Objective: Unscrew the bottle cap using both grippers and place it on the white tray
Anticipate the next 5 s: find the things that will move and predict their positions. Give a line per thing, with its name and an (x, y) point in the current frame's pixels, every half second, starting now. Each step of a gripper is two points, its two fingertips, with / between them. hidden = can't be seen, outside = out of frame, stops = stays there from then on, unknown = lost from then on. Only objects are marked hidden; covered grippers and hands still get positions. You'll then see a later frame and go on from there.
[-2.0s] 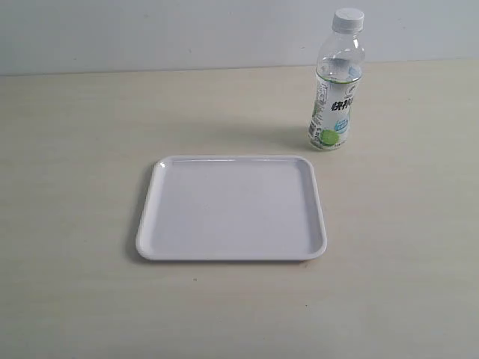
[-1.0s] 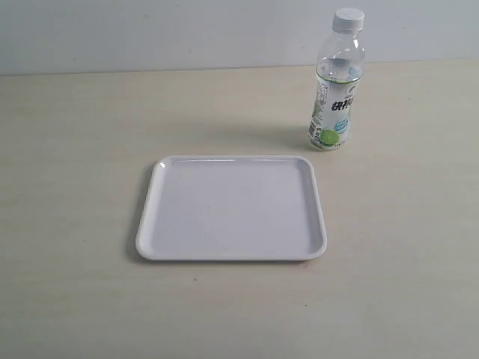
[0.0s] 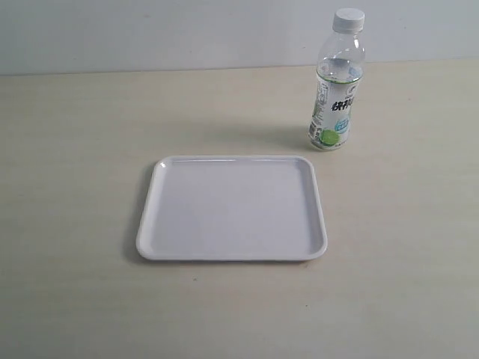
clear plastic bottle: (337, 85) (337, 85) (337, 85) (337, 85) (333, 85) (324, 89) (314, 92) (306, 94) (307, 97) stops
white bottle cap: (348, 19) (348, 19) (348, 19) (348, 19) (344, 21) (332, 25) (315, 31) (292, 40) (290, 46) stops
robot's left gripper: outside outside outside outside outside outside outside outside outside outside (136, 27)/(137, 27)
robot's right gripper: outside (352, 132)/(389, 114) (324, 116)/(375, 95) (312, 120)/(356, 102) (291, 116)/(333, 99) (303, 110)/(329, 100) (291, 119)/(313, 98) (292, 128)/(310, 101) (295, 132)/(314, 105) stops

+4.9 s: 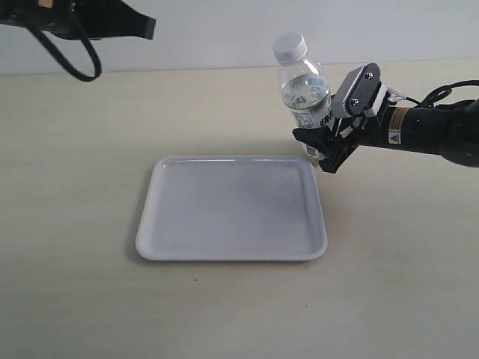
clear plastic bottle: (306, 98) (304, 102) (302, 105) (302, 105) (302, 105) (302, 105) (301, 104) (299, 104) (297, 105) (297, 104) (298, 102)
white bottle cap: (290, 48) (286, 53) (283, 58) (283, 58) (283, 58) (282, 58) (279, 56) (273, 56) (267, 58) (271, 55) (274, 49)
robot's left gripper: (120, 14)/(121, 14) (217, 17)/(235, 21) (254, 46)/(297, 56) (266, 53)/(308, 61) (266, 59)/(304, 67) (271, 60)/(298, 65) (270, 60)/(299, 64) (256, 67)/(288, 58) (254, 70)/(286, 58) (258, 69)/(305, 54) (257, 58)/(308, 49)

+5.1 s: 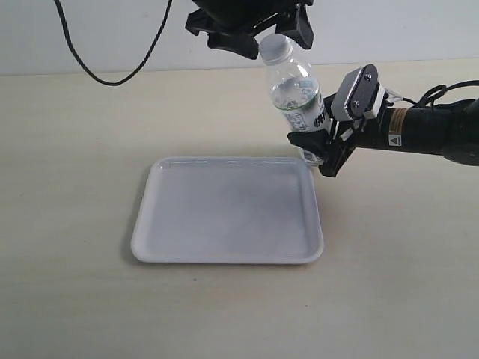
white bottle cap: (275, 48) (282, 41) (282, 41) (282, 42) (282, 42) (282, 43) (275, 44) (271, 45) (270, 44) (277, 43) (289, 42)
robot's left gripper: (257, 54)/(309, 46) (260, 42)/(311, 33) (259, 41)/(309, 32) (263, 41)/(304, 35) (266, 43)/(307, 38) (270, 46)/(301, 42) (263, 52)/(295, 39) (261, 61)/(291, 39) (251, 69)/(307, 33) (258, 48)/(310, 29) (280, 39)/(332, 26)

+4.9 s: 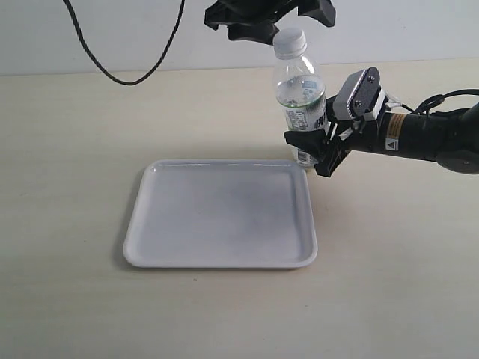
white bottle cap: (289, 42) (289, 42) (290, 43) (290, 42) (287, 42) (282, 42) (275, 44) (271, 44) (273, 43) stops
robot's left gripper: (278, 39)/(331, 23) (270, 35)/(317, 45) (263, 34)/(309, 43) (262, 37)/(307, 46) (272, 36)/(302, 41) (270, 39)/(301, 41) (265, 41)/(300, 37) (253, 57)/(286, 39) (252, 58)/(288, 38) (245, 32)/(317, 40) (265, 25)/(329, 41)

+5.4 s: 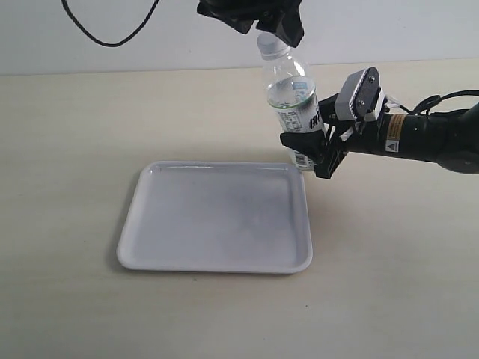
white bottle cap: (273, 43) (273, 43) (273, 43) (274, 43) (274, 43) (273, 44) (271, 44) (271, 46) (270, 48) stops
robot's left gripper: (251, 30)/(299, 43) (256, 39)/(301, 53) (257, 40)/(302, 53) (264, 43)/(294, 52) (262, 34)/(299, 45) (267, 35)/(294, 43) (263, 37)/(292, 42) (260, 41)/(291, 43) (254, 48)/(288, 40) (249, 58)/(282, 44) (245, 63)/(286, 45)

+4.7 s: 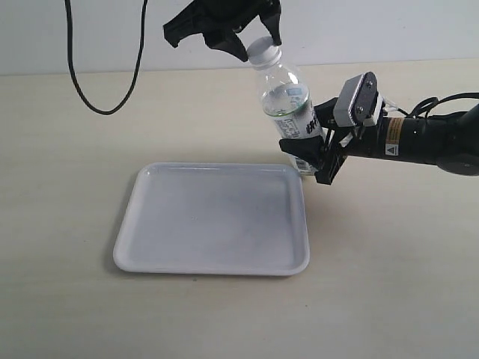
white bottle cap: (263, 52) (268, 45) (268, 45) (268, 45) (268, 45) (269, 46) (270, 46) (266, 51) (271, 44) stops
robot's left gripper: (248, 60)/(281, 45) (239, 64)/(304, 46) (250, 37)/(309, 43) (251, 36)/(294, 43) (256, 39)/(297, 43) (260, 43)/(291, 45) (259, 47)/(292, 40) (253, 61)/(285, 42) (239, 60)/(312, 35) (251, 44)/(316, 50) (263, 40)/(324, 53)

